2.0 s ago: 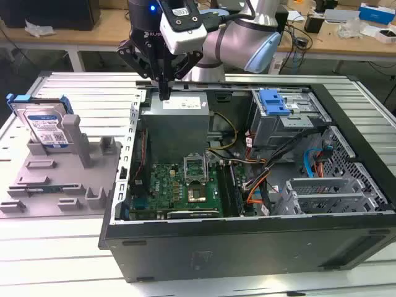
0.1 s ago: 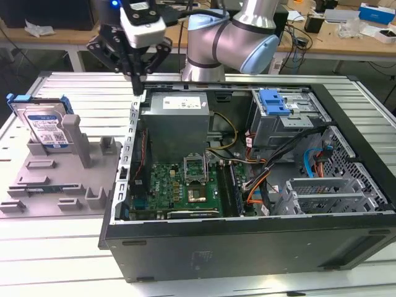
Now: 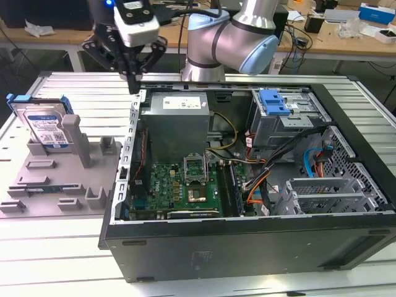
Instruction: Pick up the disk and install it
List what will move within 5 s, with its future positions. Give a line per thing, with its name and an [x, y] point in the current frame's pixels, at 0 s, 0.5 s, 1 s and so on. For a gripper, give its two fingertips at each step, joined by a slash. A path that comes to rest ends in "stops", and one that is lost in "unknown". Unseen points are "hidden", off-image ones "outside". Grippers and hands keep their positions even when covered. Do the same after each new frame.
gripper: [137, 91]/[137, 91] [117, 87]/[117, 87] [107, 84]/[107, 84] [96, 83]/[96, 83] [86, 82]/[85, 82] [77, 82]/[77, 82] [66, 82]/[66, 82] [58, 81]/[58, 81] stops

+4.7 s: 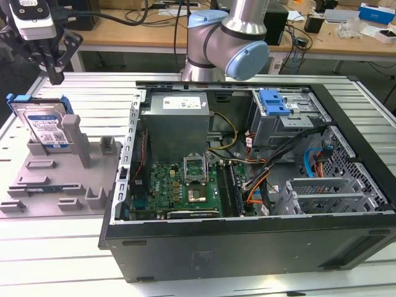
gripper: [58, 81]/[58, 81] [58, 81]/[58, 81] [58, 81]/[58, 81] [58, 81]/[58, 81] [59, 81]/[59, 81] [59, 81]/[59, 81] [59, 82]/[59, 82] [62, 84]/[56, 85] [69, 84]/[49, 88] [71, 84]/[49, 89] [72, 85]/[51, 91]

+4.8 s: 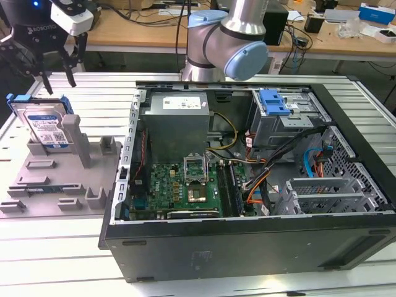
gripper: [72, 85]/[51, 90] [72, 85]/[51, 91] [71, 85]/[52, 92] [71, 85]/[53, 94] [71, 85]/[54, 94] [70, 86]/[55, 95] [70, 86]/[57, 96] [70, 86]/[58, 96] [70, 86]/[59, 96] [71, 85]/[60, 96] [72, 84]/[62, 94]

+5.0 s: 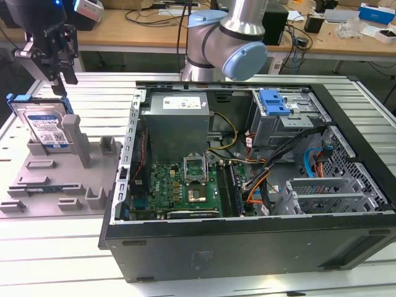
gripper: [72, 84]/[62, 94] [71, 82]/[62, 92] [60, 82]/[50, 92] [48, 83]/[38, 93] [42, 85]/[32, 95] [40, 86]/[30, 97] [33, 87]/[24, 97] [28, 87]/[19, 98] [26, 91]/[18, 101] stops

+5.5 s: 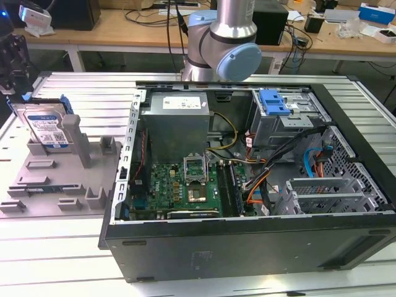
gripper: [28, 91]/[19, 102] [28, 92]/[20, 103] [29, 94]/[21, 104] [29, 95]/[21, 106] [30, 97]/[22, 108] [31, 99]/[23, 109] [32, 100]/[24, 111] [33, 102]/[25, 112] stops

